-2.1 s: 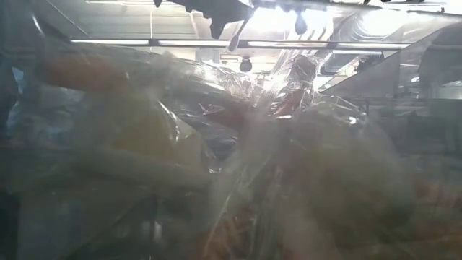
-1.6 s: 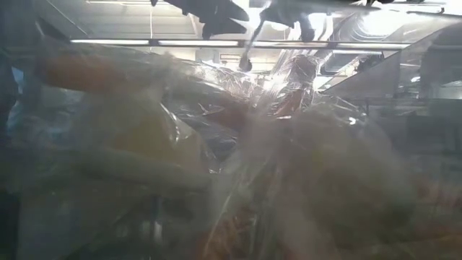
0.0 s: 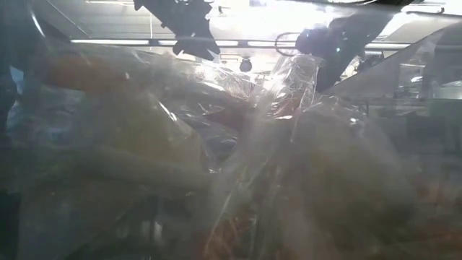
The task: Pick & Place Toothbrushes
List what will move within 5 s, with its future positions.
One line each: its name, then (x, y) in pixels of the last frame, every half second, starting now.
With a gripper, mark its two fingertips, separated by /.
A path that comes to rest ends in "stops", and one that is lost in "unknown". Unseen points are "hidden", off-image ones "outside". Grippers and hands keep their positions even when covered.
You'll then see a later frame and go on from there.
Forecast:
robot's left gripper: (212, 58)/(218, 53) (201, 69)/(207, 63) (175, 82)/(182, 75) (150, 83)/(158, 76) (90, 98)/(100, 97) (70, 137)/(83, 139) (81, 151)/(95, 152) (86, 151)/(95, 152) (87, 151)/(94, 152) (62, 165)/(70, 166) (75, 166)/(82, 167)
robot's right gripper: (292, 117)/(302, 121) (293, 74)/(299, 80) (293, 59)/(298, 66) (286, 65)/(291, 73) stops

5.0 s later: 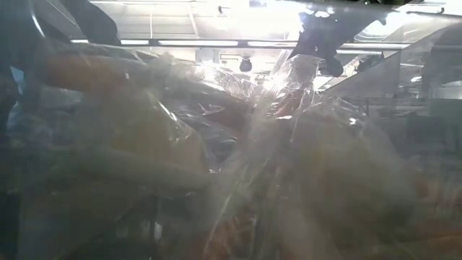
toothbrush: hidden hidden hidden hidden (212, 43) (231, 47) (240, 48) (240, 49) (240, 50) (240, 50) (235, 43)
robot's left gripper: (75, 166)/(82, 167) (78, 166)/(79, 166) (117, 133)/(119, 132) (188, 71)/(188, 70) (223, 44)/(223, 43) (238, 56)/(238, 54) (248, 49)/(248, 48) (247, 52)/(247, 51) (247, 54)/(247, 52) (247, 52)/(247, 50) (246, 38)/(246, 37)
robot's right gripper: (286, 66)/(291, 73) (286, 66)/(291, 73) (286, 67)/(291, 73) (286, 67)/(291, 73) (286, 66)/(291, 73) (286, 65)/(292, 71) (282, 58)/(288, 64) (266, 58)/(272, 65) (255, 85)/(261, 90) (245, 66)/(249, 74) (256, 34)/(259, 42)

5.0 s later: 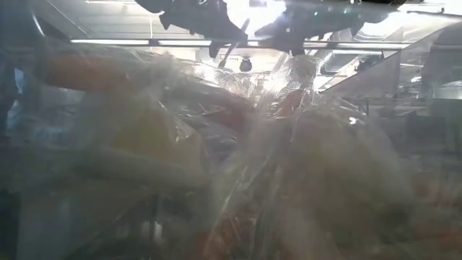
toothbrush: (235, 43) (240, 33) (244, 33) (246, 34) (247, 34) hidden hidden hidden hidden hidden hidden
robot's left gripper: (246, 38)/(246, 37) (251, 28)/(251, 27) (255, 27)/(255, 25) (260, 25)/(260, 23) (260, 25)/(260, 23) (260, 31)/(261, 23) (256, 37)/(259, 23) (254, 40)/(257, 27) (254, 41)/(257, 28) (252, 45)/(255, 32) (252, 45)/(255, 32)
robot's right gripper: (256, 34)/(259, 42) (256, 16)/(258, 24) (254, 7)/(256, 17) (255, 10)/(255, 15) (255, 13)/(255, 14) (255, 16)/(255, 17) (271, 41)/(271, 42) (299, 80)/(300, 81) (311, 99)/(312, 100) (311, 112)/(316, 113) (313, 113)/(327, 116)

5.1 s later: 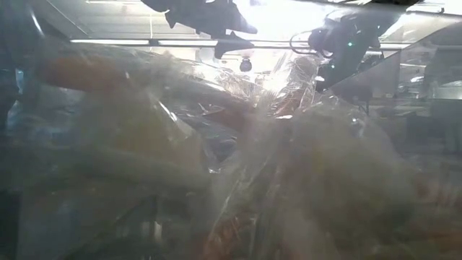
robot's left gripper: (252, 45)/(255, 32) (253, 42)/(257, 29) (236, 43)/(240, 29) (176, 69)/(183, 56) (118, 96)/(129, 91) (73, 148)/(81, 147) (79, 164)/(87, 164) (120, 140)/(128, 137) (95, 142)/(102, 143) (82, 161)/(89, 162) (86, 165)/(91, 165)
robot's right gripper: (313, 113)/(327, 116) (304, 102)/(317, 107) (295, 89)/(307, 96) (291, 38)/(294, 52) (290, 42)/(295, 54) (291, 44)/(296, 56) (291, 44)/(296, 56) (291, 46)/(297, 57) stops

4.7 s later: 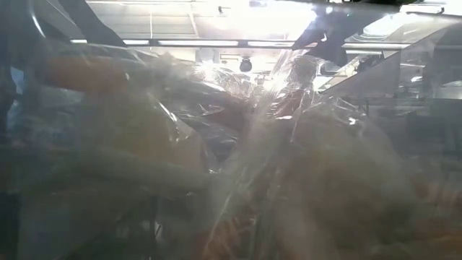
robot's left gripper: (83, 165)/(91, 165) (93, 165)/(95, 165) (136, 139)/(137, 139) (178, 96)/(179, 96) (198, 69)/(198, 68) (212, 58)/(212, 57) (197, 75)/(198, 75) (174, 95)/(175, 95) (173, 118)/(173, 118) (166, 125)/(167, 126) (165, 123)/(169, 127)

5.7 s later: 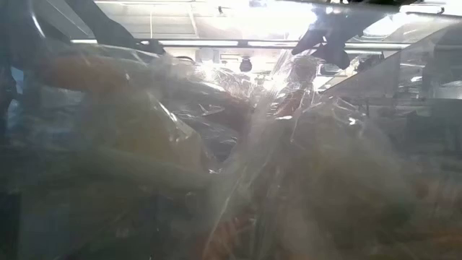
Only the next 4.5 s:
robot's left gripper: (165, 126)/(173, 126) (170, 126)/(179, 123) (171, 125)/(180, 121) (175, 103)/(182, 97) (176, 64)/(180, 54) (179, 46)/(179, 32) (180, 38)/(178, 21) (180, 35)/(181, 15) stops

